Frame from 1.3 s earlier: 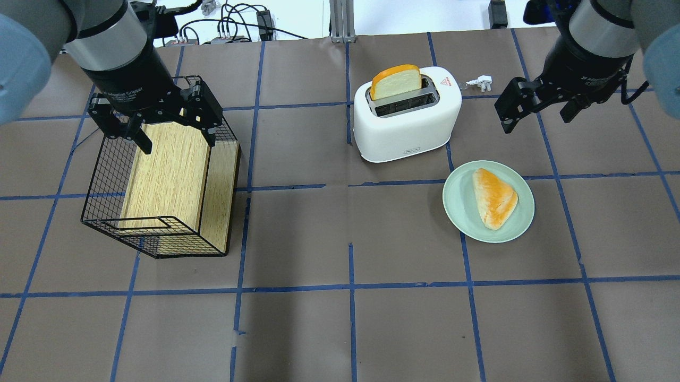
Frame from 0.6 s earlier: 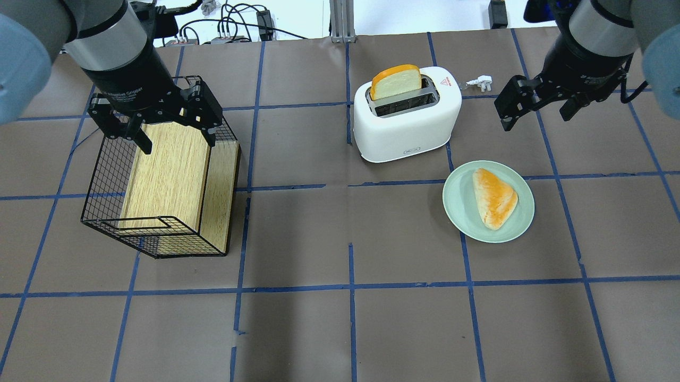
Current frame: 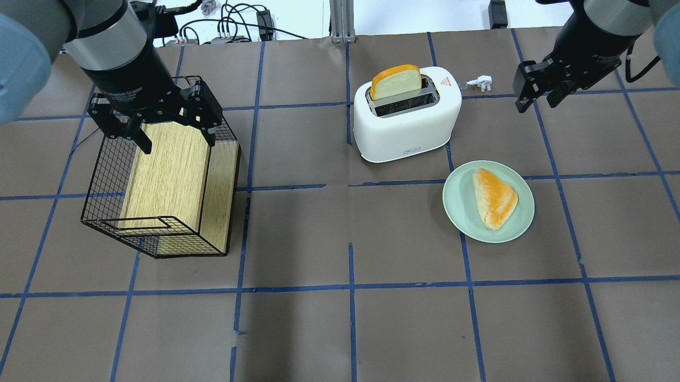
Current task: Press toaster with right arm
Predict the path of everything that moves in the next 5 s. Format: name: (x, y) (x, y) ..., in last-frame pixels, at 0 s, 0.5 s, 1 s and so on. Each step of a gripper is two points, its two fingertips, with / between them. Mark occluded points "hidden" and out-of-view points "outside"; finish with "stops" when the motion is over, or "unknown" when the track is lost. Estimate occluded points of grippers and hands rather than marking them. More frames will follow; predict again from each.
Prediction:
right gripper: (521, 111)/(552, 106) (527, 86)/(531, 87) (495, 83)/(499, 85) (485, 79)/(488, 80) (476, 78)/(479, 79) (470, 83)/(474, 84) (465, 87)/(468, 88) (461, 93)/(465, 94) (461, 97)/(464, 98) (461, 99)/(464, 100) (466, 86)/(473, 87)

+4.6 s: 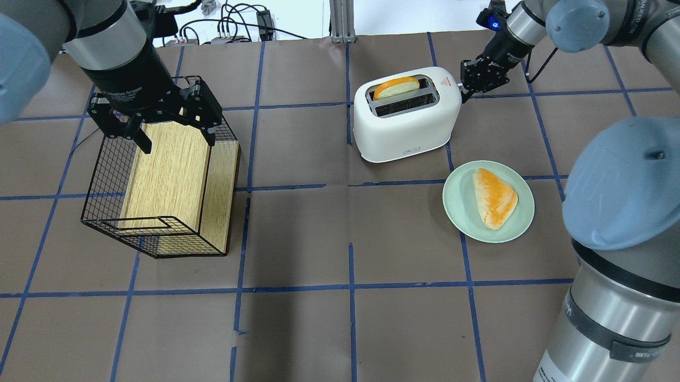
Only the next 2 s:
right gripper: (461, 100)/(464, 101) (468, 81)/(476, 82) (469, 70)/(493, 69) (469, 61)/(512, 57) (469, 55)/(524, 49)

